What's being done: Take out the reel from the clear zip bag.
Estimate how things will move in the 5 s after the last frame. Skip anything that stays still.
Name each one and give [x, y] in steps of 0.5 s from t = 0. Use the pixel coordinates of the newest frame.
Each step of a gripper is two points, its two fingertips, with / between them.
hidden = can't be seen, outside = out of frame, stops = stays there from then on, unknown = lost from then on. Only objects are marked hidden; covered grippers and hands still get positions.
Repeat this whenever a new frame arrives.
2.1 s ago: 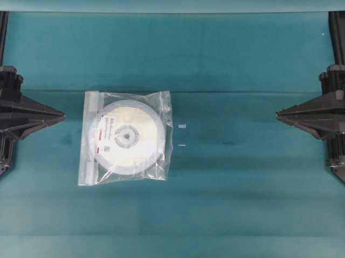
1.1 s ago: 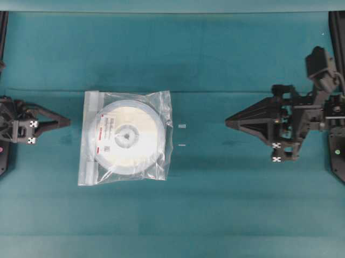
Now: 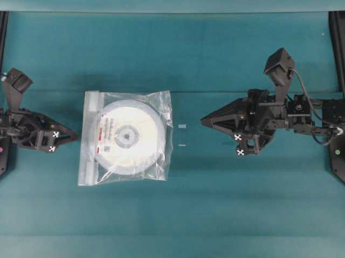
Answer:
white component reel: [127, 137] [128, 137] [128, 138] [129, 138] [129, 138] [129, 138] [129, 138] [128, 138] [128, 138] [134, 139] [147, 140]
robot's left gripper: [71, 128]/[81, 137] [77, 128]/[88, 138] [86, 129]/[96, 137] [91, 132]/[92, 133] stops
robot's right gripper: [205, 119]/[205, 118] [205, 118]/[205, 117] [205, 118]/[206, 117] [202, 125]/[205, 121] [182, 135]/[199, 121] [158, 141]/[176, 128] [149, 141]/[169, 130] [146, 141]/[166, 130] [155, 133]/[161, 131] [160, 133]/[161, 133] [179, 136]/[180, 136]

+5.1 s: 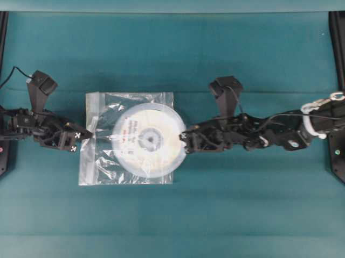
white component reel: [149, 140] [168, 140] [182, 140] [196, 140] [204, 141] [212, 141] [215, 141] stops
robot's left gripper: [90, 133]/[90, 133] [90, 133]/[90, 133] [90, 133]/[90, 133] [90, 133]/[91, 133] [90, 133]/[91, 133] [90, 133]/[91, 133] [90, 133]/[91, 133] [91, 133]/[91, 133] [91, 133]/[92, 133] [91, 130]/[94, 134] [89, 124]/[103, 139]
robot's right gripper: [184, 137]/[185, 136] [201, 137]/[203, 137] [218, 137]/[219, 137] [231, 138]/[232, 137] [241, 137]/[243, 137] [245, 139]/[246, 139] [249, 139]/[250, 139] [249, 139]/[250, 139] [238, 140]/[257, 137] [236, 140]/[256, 136] [242, 139]/[259, 134]

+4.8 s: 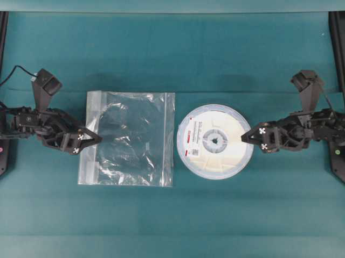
robot's left gripper: [88, 124]/[102, 139] [84, 123]/[98, 138] [81, 120]/[91, 139] [83, 122]/[85, 150] [72, 113]/[67, 152] [67, 111]/[62, 150] stops
robot's right gripper: [239, 137]/[258, 134] [243, 141]/[260, 135] [247, 142]/[260, 131] [256, 142]/[260, 119] [279, 145]/[275, 109] [285, 142]/[281, 106] [285, 142]/[281, 102] stops

